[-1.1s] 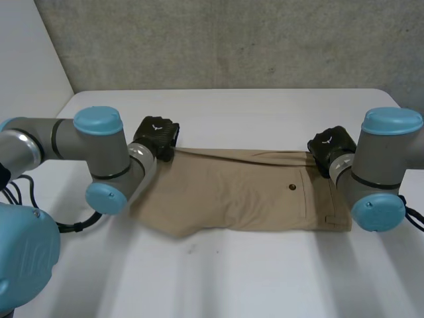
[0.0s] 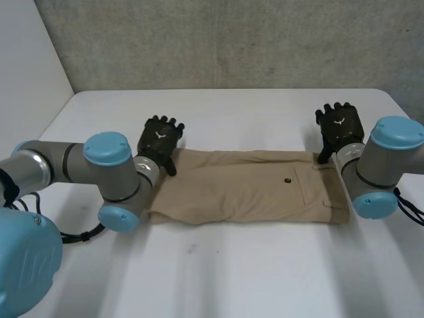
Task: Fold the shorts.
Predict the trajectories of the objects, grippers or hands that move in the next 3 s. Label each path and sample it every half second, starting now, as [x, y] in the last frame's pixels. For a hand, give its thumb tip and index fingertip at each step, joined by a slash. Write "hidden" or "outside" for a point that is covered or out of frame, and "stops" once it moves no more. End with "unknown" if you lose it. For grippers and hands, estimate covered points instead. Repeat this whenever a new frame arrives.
tan shorts: [246, 187] [243, 188] [242, 189] [258, 192] [274, 199] [255, 202] [255, 202]
left robot hand: [172, 174]/[182, 126] [163, 168]/[173, 108] [149, 191]/[158, 129] [145, 199]/[153, 137] [144, 198]/[151, 137] [173, 193]/[182, 132] [231, 184]/[245, 123]
right robot hand: [321, 161]/[319, 113] [338, 178]/[330, 124] [334, 214]/[326, 179] [360, 192]/[354, 175] [316, 198]/[305, 180] [233, 216]/[220, 187] [297, 184]/[286, 128]

